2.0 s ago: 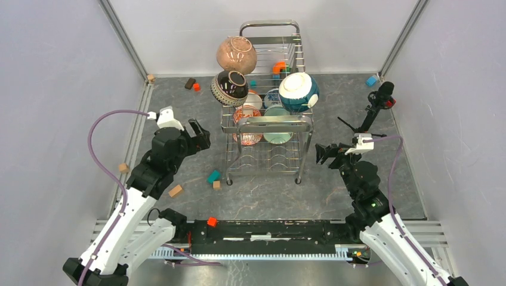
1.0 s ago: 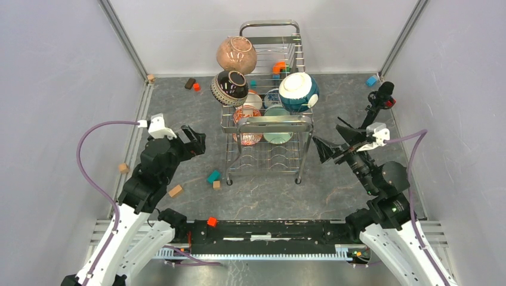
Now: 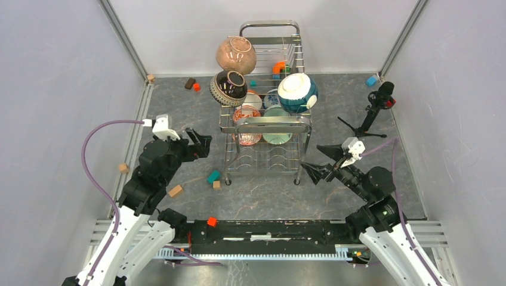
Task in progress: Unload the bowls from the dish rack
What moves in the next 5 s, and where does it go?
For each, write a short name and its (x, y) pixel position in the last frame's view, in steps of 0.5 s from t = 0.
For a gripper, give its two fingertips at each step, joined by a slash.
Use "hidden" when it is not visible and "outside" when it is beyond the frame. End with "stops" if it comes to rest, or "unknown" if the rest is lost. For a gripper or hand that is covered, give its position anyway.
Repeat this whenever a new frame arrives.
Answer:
robot's left gripper: (189, 139)/(210, 136) (186, 133)/(207, 130) (186, 101)/(206, 94) (192, 93)/(201, 80) (205, 92)/(208, 82) (210, 90)/(210, 83) (215, 88)/(212, 82) (216, 85)/(212, 81) (221, 85)/(217, 82) (223, 85)/(221, 84) (224, 84)/(223, 83)
robot's right gripper: (301, 162)/(316, 146) (296, 162)/(304, 153) (295, 168)/(308, 154) (298, 168)/(312, 154) stops

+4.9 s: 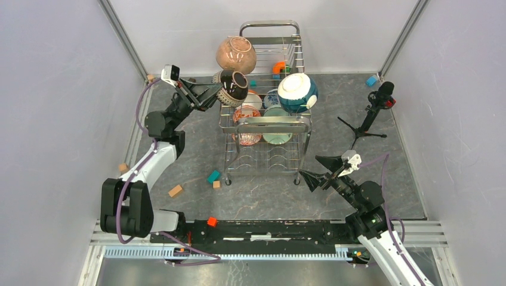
dark patterned bowl: (231, 88) (229, 80) (221, 73) (204, 85) (180, 114) (170, 140) (173, 154) (180, 161) stops
metal dish rack: (266, 105) (266, 105) (266, 105) (266, 105) (266, 105) (266, 105) (266, 105) (266, 105) (264, 103) (262, 98) (257, 93)
teal and white bowl: (298, 93) (298, 93) (298, 93) (298, 93) (298, 93) (298, 93) (298, 93) (298, 93) (297, 91) (293, 85) (287, 79)
robot's left gripper: (224, 84)/(222, 84) (223, 75)/(222, 74) (215, 64)/(214, 64) (207, 78)/(207, 78) (189, 114)/(190, 115) (181, 137)/(183, 136) (187, 152)/(189, 152) (194, 157)/(195, 157) (197, 157)/(198, 157) stops
robot's right gripper: (300, 169)/(314, 157) (300, 170)/(315, 157) (308, 162)/(326, 152) (323, 157)/(343, 146) (322, 151)/(343, 138) (314, 160)/(333, 147) (298, 175)/(311, 162) (295, 168)/(305, 159) (296, 161)/(300, 158) (294, 155)/(298, 152) (288, 148)/(292, 145)

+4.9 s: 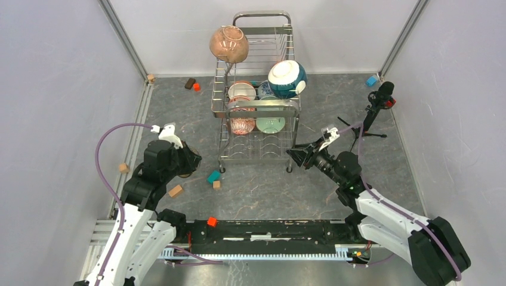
dark patterned bowl: (184, 161) (182, 163) (180, 163) (187, 168) (209, 177) (232, 189) (248, 201) (256, 206) (259, 207) stops
robot's left gripper: (199, 157)/(200, 157) (196, 159)/(198, 159) (197, 159)/(198, 159) (201, 168)/(203, 168) (224, 185)/(225, 186) (244, 206)/(245, 208) (254, 218)/(254, 219) (256, 221)/(255, 222) stops
robot's right gripper: (288, 148)/(292, 146) (284, 151)/(295, 145) (292, 164)/(306, 154) (294, 177)/(309, 168) (294, 182)/(309, 174) (292, 190)/(304, 180) (290, 186)/(301, 175) (283, 191)/(292, 178) (274, 199)/(282, 186) (270, 202)/(277, 191) (270, 199)/(271, 197)

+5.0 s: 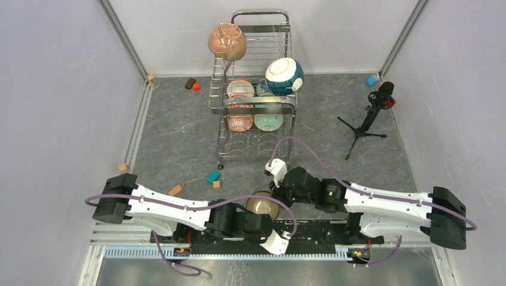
dark patterned bowl: (263, 207) (272, 208) (284, 203) (283, 200) (282, 198) (280, 199) (279, 200) (277, 202) (260, 197) (234, 182) (201, 158)
robot's left gripper: (260, 222)/(259, 223) (265, 203)/(262, 226) (251, 189)/(263, 213) (250, 197)/(269, 202) (256, 196)/(267, 195) (261, 197)/(271, 196) (264, 197)/(269, 197) (265, 199)/(265, 199) (254, 196)/(254, 196) (218, 179)/(218, 179) (183, 161)/(183, 161)
robot's right gripper: (270, 198)/(271, 197) (278, 196)/(278, 196) (293, 192)/(293, 192) (295, 189)/(295, 189) (292, 191)/(292, 191) (291, 192)/(291, 192) (291, 192)/(291, 192) (290, 193)/(290, 193) (278, 195)/(294, 184) (282, 198)/(296, 184) (279, 200)/(292, 186)

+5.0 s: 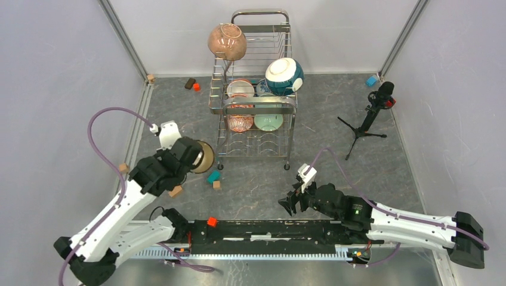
dark patterned bowl: (198, 156) (187, 128) (178, 113) stops
robot's left gripper: (182, 160)/(182, 160) (175, 137)/(175, 137) (169, 125)/(169, 125) (171, 122)/(171, 122) (171, 124)/(172, 123) (162, 120)/(172, 104) (172, 121)/(190, 107) (189, 147)/(211, 141) (195, 148)/(216, 146) stops
robot's right gripper: (279, 200)/(292, 186) (279, 203)/(291, 189) (280, 199)/(293, 185) (281, 197)/(295, 184) (283, 197)/(297, 183) (284, 195)/(300, 182) (287, 185)/(305, 172) (294, 178)/(315, 167) (308, 156)/(328, 153) (308, 125)/(330, 119) (319, 69)/(341, 69)

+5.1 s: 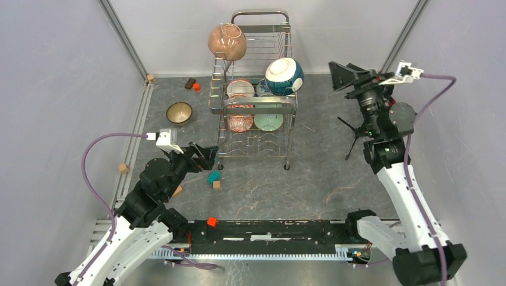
robot's right gripper: (333, 62)/(349, 64) (329, 92)/(328, 88) (316, 92)/(311, 89) (311, 83)/(306, 81) (310, 82)/(305, 79) (306, 85)/(301, 84) (304, 84)/(299, 85) (306, 84)/(301, 83) (305, 82)/(299, 82) (301, 77)/(296, 77) (296, 72)/(293, 73)

